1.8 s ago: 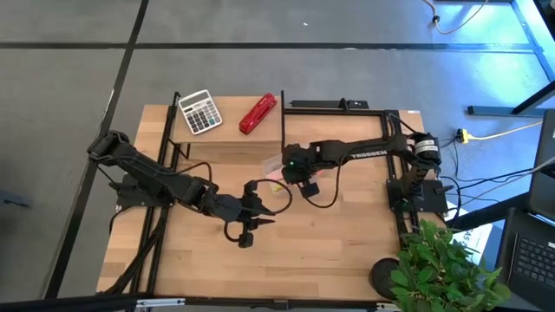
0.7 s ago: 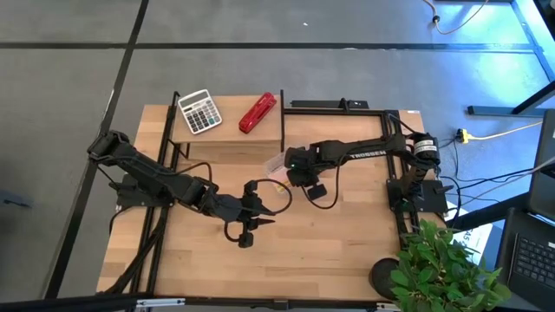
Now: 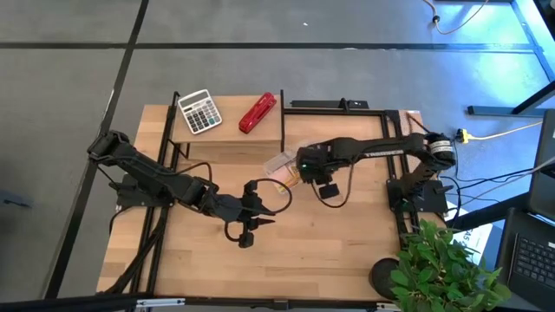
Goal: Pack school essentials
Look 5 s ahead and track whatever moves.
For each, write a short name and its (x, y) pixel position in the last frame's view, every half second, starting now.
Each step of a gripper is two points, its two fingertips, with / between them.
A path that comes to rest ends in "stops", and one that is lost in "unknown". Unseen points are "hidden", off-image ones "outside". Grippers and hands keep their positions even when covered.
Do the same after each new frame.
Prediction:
clear plastic pencil case: (294, 166) (294, 166) (294, 166) (293, 167) (291, 172) (289, 176) stops
robot's left gripper: (275, 216)/(275, 222) (275, 216)/(275, 221) (275, 216)/(275, 221) (275, 215)/(275, 220) (275, 215)/(275, 220) (275, 214)/(275, 220) (275, 214)/(275, 220) (273, 214)/(273, 220) (273, 214)/(273, 219) (270, 211)/(271, 216) (267, 206)/(267, 211)
robot's right gripper: (316, 178)/(314, 174) (322, 164)/(323, 159) (322, 158)/(323, 153) (322, 164)/(323, 160) (319, 180)/(319, 176) (315, 193)/(314, 188) (298, 198)/(297, 193) (297, 209)/(295, 204) (291, 197)/(290, 192) (283, 185)/(283, 180) (283, 168)/(283, 163)

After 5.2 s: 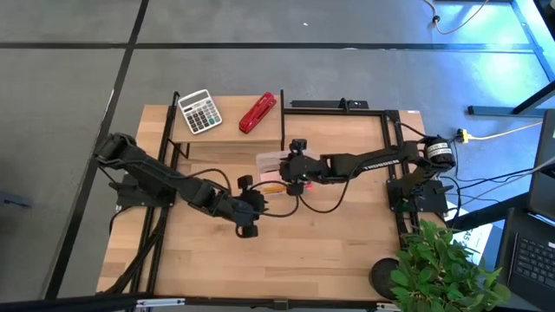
robot's left gripper: (268, 204)/(268, 209) (269, 201)/(270, 206) (268, 189)/(269, 193) (269, 185)/(270, 190) (273, 185)/(273, 189) (276, 185)/(276, 189) (276, 188)/(276, 192) (277, 183)/(277, 188) (278, 178)/(278, 182) (275, 173)/(275, 177) (273, 180)/(273, 185)

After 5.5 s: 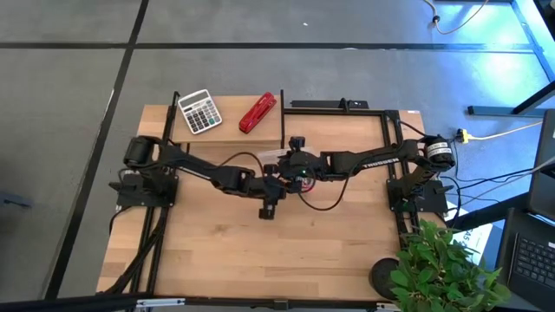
robot's left gripper: (285, 192)/(284, 196) (283, 185)/(283, 189) (280, 184)/(280, 188) (282, 182)/(282, 187) (283, 180)/(283, 185) (283, 180)/(283, 184) (283, 179)/(283, 184) (283, 179)/(283, 183) (282, 174)/(282, 178) (281, 168)/(282, 172) (278, 158)/(280, 162)

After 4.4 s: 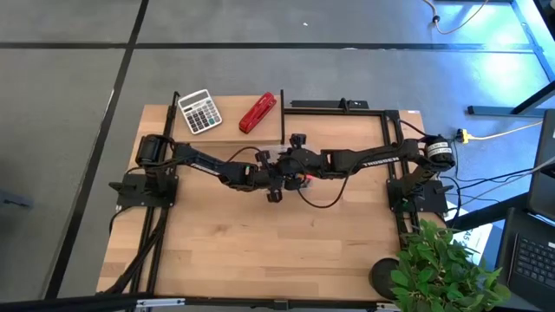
robot's right gripper: (277, 162)/(278, 157) (277, 162)/(278, 157) (278, 164)/(278, 159) (278, 161)/(278, 156) (278, 161)/(279, 156) (278, 161)/(279, 156) (280, 160)/(280, 155) (284, 183)/(283, 178) (290, 165)/(290, 160) stops

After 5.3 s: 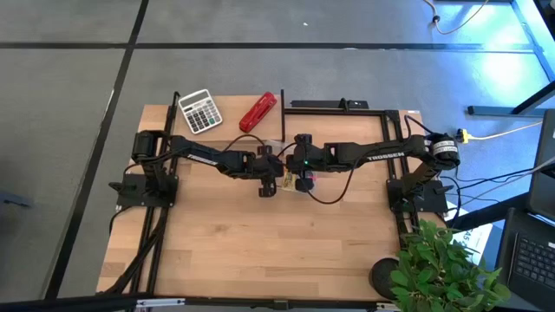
robot's left gripper: (278, 169)/(278, 173) (280, 163)/(280, 167) (282, 172)/(282, 176) (280, 167)/(281, 171) (265, 175)/(266, 180) (257, 180)/(258, 185) (256, 185)/(257, 189) (256, 186)/(257, 190) (257, 186)/(258, 190) (265, 184)/(266, 188) (268, 179)/(269, 183)
robot's right gripper: (289, 163)/(289, 158) (289, 163)/(289, 158) (289, 163)/(289, 158) (289, 164)/(289, 159) (289, 174)/(289, 169) (288, 188)/(287, 183) (285, 176)/(286, 171) (286, 177)/(286, 172) (286, 183)/(286, 178) (288, 169)/(288, 164) (288, 169)/(289, 164)

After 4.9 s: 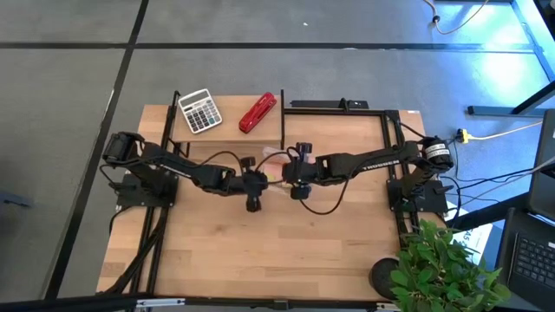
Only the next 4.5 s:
robot's left gripper: (267, 181)/(267, 185) (268, 180)/(268, 184) (267, 183)/(267, 188) (267, 188)/(267, 192) (267, 188)/(266, 192) (267, 189)/(266, 193) (265, 193)/(264, 198) (262, 177)/(262, 182) (248, 176)/(248, 181) (248, 177)/(248, 181)
robot's right gripper: (288, 169)/(289, 164) (289, 169)/(289, 164) (289, 170)/(290, 165) (290, 183)/(290, 178) (300, 194)/(300, 189) (300, 194)/(299, 189) (298, 193)/(297, 188) (289, 173)/(289, 167) (290, 165)/(290, 159) (289, 165)/(289, 159)

